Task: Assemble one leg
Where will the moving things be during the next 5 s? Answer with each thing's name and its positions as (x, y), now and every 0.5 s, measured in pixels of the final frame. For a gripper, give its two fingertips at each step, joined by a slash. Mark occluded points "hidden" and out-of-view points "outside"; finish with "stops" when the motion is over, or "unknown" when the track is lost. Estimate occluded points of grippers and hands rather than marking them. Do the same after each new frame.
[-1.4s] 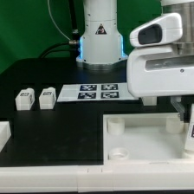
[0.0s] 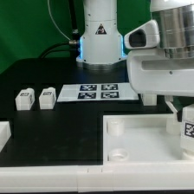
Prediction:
gripper: (186, 121)/outside (176, 125)/outside (174, 130)/outside (181, 126)/outside (187, 123)/outside outside (192, 121)/outside (182, 124)/outside (177, 128)/outside (187, 126)/outside (191, 125)/outside

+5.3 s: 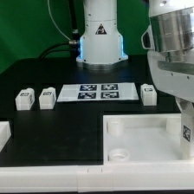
white table leg with markers: (189, 133) (189, 134) (190, 134) (190, 134) (188, 133) (188, 130) (187, 129) stops
white square tabletop: (149, 140) (148, 140) (148, 139) (148, 139) (148, 139) (148, 137) (147, 136) stops
gripper: outside outside (189, 121)/outside (170, 127)/outside (175, 129)/outside outside outside (186, 120)/outside (173, 121)/outside (176, 125)/outside (169, 124)/outside

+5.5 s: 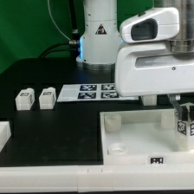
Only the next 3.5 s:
gripper: (187, 119)/(191, 119) (192, 116)/outside (185, 115)/outside (176, 122)/outside (177, 124)/outside (186, 120)/outside (192, 119)/outside outside

